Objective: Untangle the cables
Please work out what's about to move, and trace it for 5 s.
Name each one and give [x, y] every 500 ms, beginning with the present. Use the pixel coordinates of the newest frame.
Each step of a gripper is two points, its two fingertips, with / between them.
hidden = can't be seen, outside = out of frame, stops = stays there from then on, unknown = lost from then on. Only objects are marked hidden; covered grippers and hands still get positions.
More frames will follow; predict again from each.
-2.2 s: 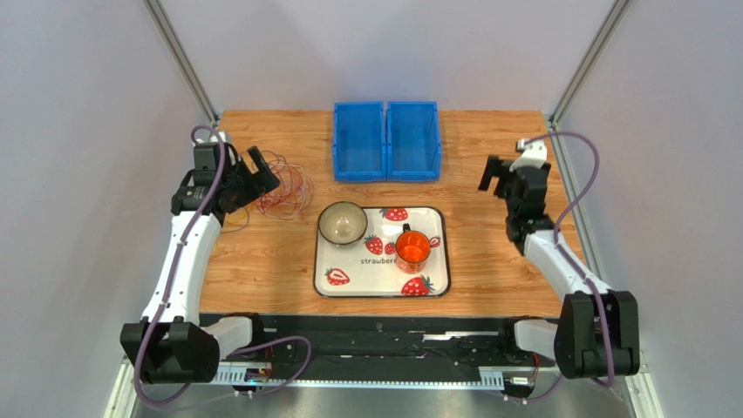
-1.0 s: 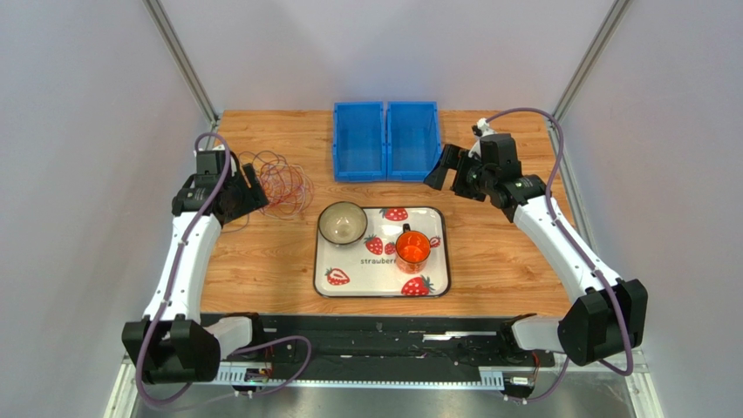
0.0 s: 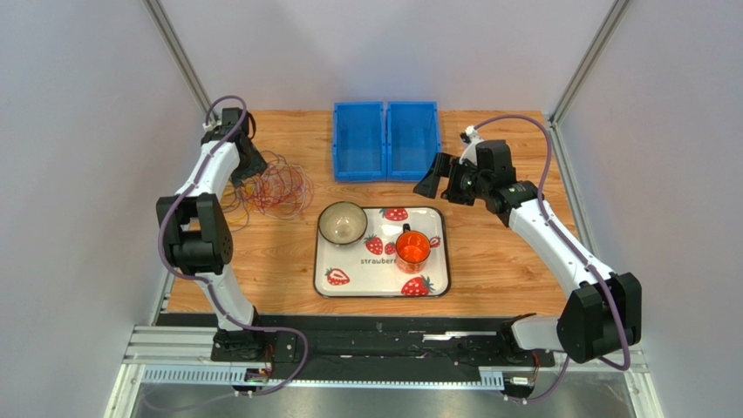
dark blue cable: [268, 176] [268, 176] [268, 176] [268, 176] [268, 176] [261, 165] [241, 134] [229, 111] [282, 185] stops
robot's left gripper: [243, 184]/[258, 174] [247, 188]/[259, 180] [241, 183]/[257, 171] [243, 182]/[256, 172] [251, 180]/[251, 180] [248, 174]/[248, 174] [213, 67]/[213, 67] [227, 79]/[227, 79] [278, 163]/[278, 163] [286, 169]/[286, 169] [288, 174]/[288, 174]
robot's right gripper: [414, 190]/[440, 195] [411, 194]/[436, 198] [407, 197]/[433, 200] [405, 199]/[430, 202] [404, 201]/[430, 205] [404, 201]/[430, 205] [401, 201]/[427, 203] [390, 194]/[414, 194] [352, 202]/[372, 197] [307, 212]/[325, 202] [284, 192]/[301, 181]

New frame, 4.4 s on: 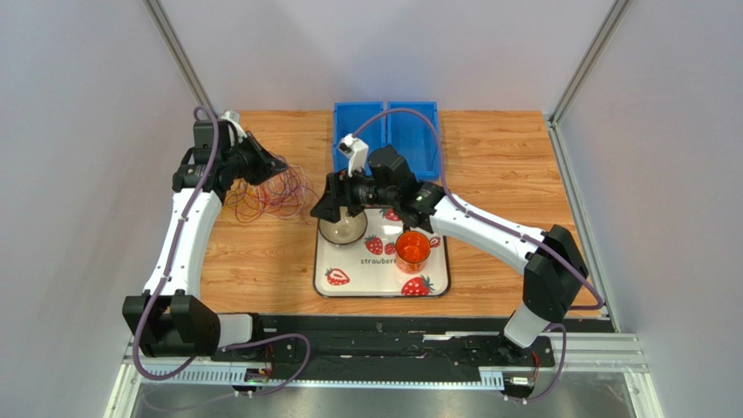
dark blue cable: [282, 185] [281, 188] [280, 190] [283, 192] [290, 190] [302, 154] [357, 124] [397, 117] [409, 119] [412, 140] [412, 148]
robot's left gripper: [286, 166]/[286, 166] [288, 173]/[288, 173] [289, 177]/[289, 177] [291, 178]/[291, 178] [263, 182]/[283, 160] [235, 220]/[261, 203] [236, 240]/[263, 227] [235, 239]/[261, 227] stops
robot's right gripper: [312, 212]/[330, 202] [287, 194]/[305, 183] [283, 190]/[296, 182] [289, 187]/[289, 187] [284, 173]/[284, 173] [290, 118]/[290, 118] [346, 85]/[346, 85] [391, 66]/[391, 66] [410, 68]/[410, 68] [402, 85]/[432, 85] [400, 98]/[428, 99]

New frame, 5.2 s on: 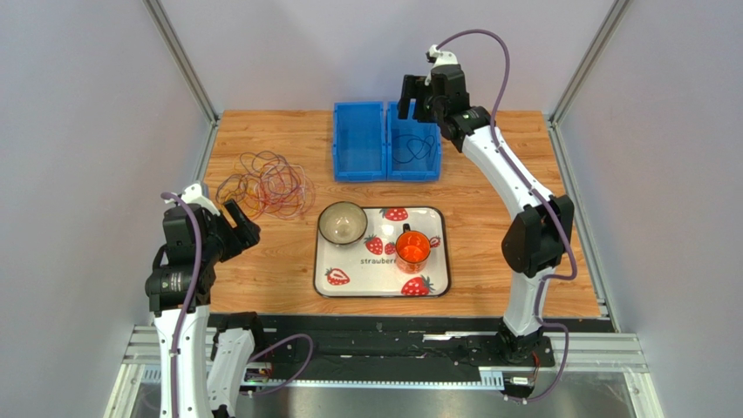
purple-blue cable: [272, 184] [272, 184] [272, 184] [272, 184] [272, 184] [272, 184] [271, 182] [271, 164] [274, 85] [292, 163] [297, 195]
yellow cable: [243, 197] [243, 197] [243, 197] [243, 197] [243, 197] [245, 194] [246, 191] [247, 171] [247, 87] [257, 156] [266, 183]
robot's left gripper: [232, 240]/[257, 227] [236, 227]/[258, 214] [234, 178]/[253, 165] [243, 168]/[259, 157] [247, 169]/[262, 159] [251, 162]/[262, 155] [258, 156]/[258, 156] [254, 135]/[254, 135] [253, 42]/[253, 42] [241, 131]/[241, 131] [247, 211]/[247, 211]
robot's right gripper: [399, 107]/[427, 108] [406, 144]/[434, 144] [405, 160]/[432, 160] [405, 160]/[432, 161] [405, 163]/[432, 163] [405, 163]/[432, 163] [405, 163]/[432, 163] [405, 163]/[432, 164] [402, 165]/[428, 165] [391, 170]/[414, 169] [323, 175]/[345, 168]

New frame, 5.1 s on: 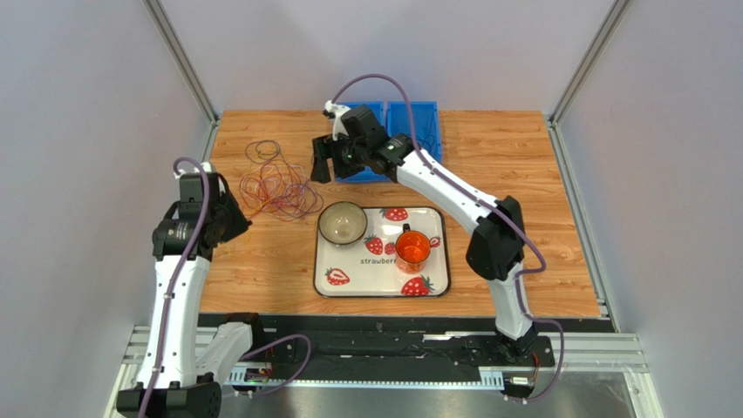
purple-blue cable: [297, 197] [297, 200] [297, 200] [297, 200] [297, 200] [297, 200] [297, 201] [292, 198] [299, 167] [312, 141] [357, 151]
robot's right gripper: [314, 178]/[335, 171] [294, 200]/[313, 192] [284, 199]/[299, 193] [283, 204]/[296, 199] [285, 203]/[292, 200] [286, 204]/[290, 202] [287, 203]/[287, 203] [281, 186]/[281, 186] [272, 135]/[272, 135] [291, 84]/[291, 84] outside

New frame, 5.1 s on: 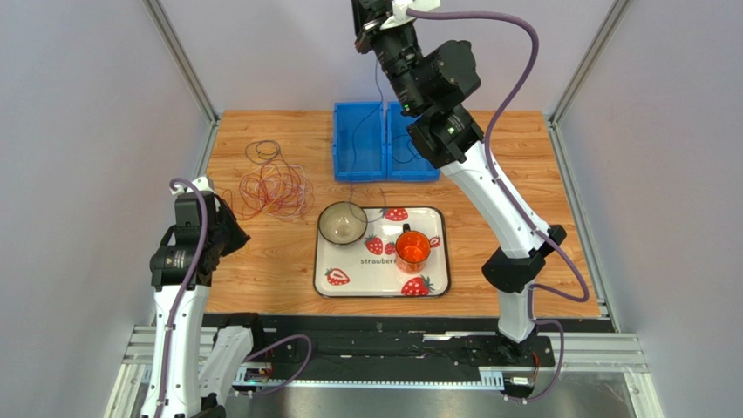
purple-blue cable: [367, 155] [405, 124] [412, 121] [412, 135] [411, 142] [411, 147] [411, 149] [412, 150] [413, 149] [413, 149] hidden
yellow cable: [268, 184] [268, 184] [268, 184] [268, 184] [268, 184] [268, 184] [268, 184] [268, 184] [268, 184] [269, 184] [283, 174]
robot's left gripper: [242, 233]/[242, 233] [242, 233]/[242, 233] [242, 234]/[242, 234] [242, 234]/[242, 234] [242, 234]/[242, 234] [242, 234]/[242, 234] [242, 234]/[242, 234] [242, 234]/[242, 234] [242, 234]/[242, 234] [246, 207]/[246, 207] [286, 150]/[286, 150]
robot's right gripper: outside outside outside [397, 42]/[397, 42] [402, 79]/[402, 79] [399, 100]/[399, 100] [400, 132]/[400, 132] [397, 143]/[408, 144] [405, 114]/[419, 116] [393, 153]/[405, 153] [362, 163]/[372, 162]

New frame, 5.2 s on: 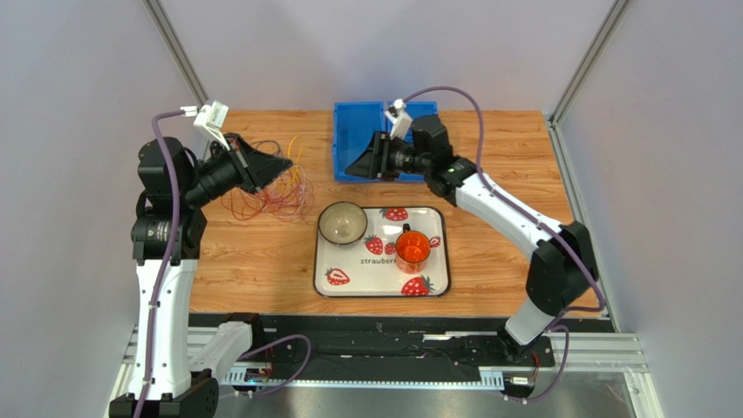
yellow cable: [288, 170] [285, 160] [283, 155] [283, 156] [283, 157] [283, 160] [282, 162] [285, 185] [288, 164] [319, 134] [355, 116]
robot's left gripper: [290, 160]/[290, 160] [283, 145]/[283, 145] [282, 146]/[282, 146] [283, 147]/[283, 147] [283, 149]/[283, 149] [283, 149]/[283, 149] [284, 151]/[284, 151] [257, 190]/[274, 186] [243, 231]/[265, 224] [238, 236]/[258, 229] [235, 237]/[255, 229]
robot's right gripper: [345, 172]/[355, 173] [299, 197]/[310, 200] [281, 170]/[292, 183] [277, 176]/[285, 188] [277, 183]/[277, 183] [277, 188]/[282, 195] [273, 186]/[273, 186] [277, 158]/[277, 158] [286, 115]/[286, 115] [316, 53]/[316, 53] outside

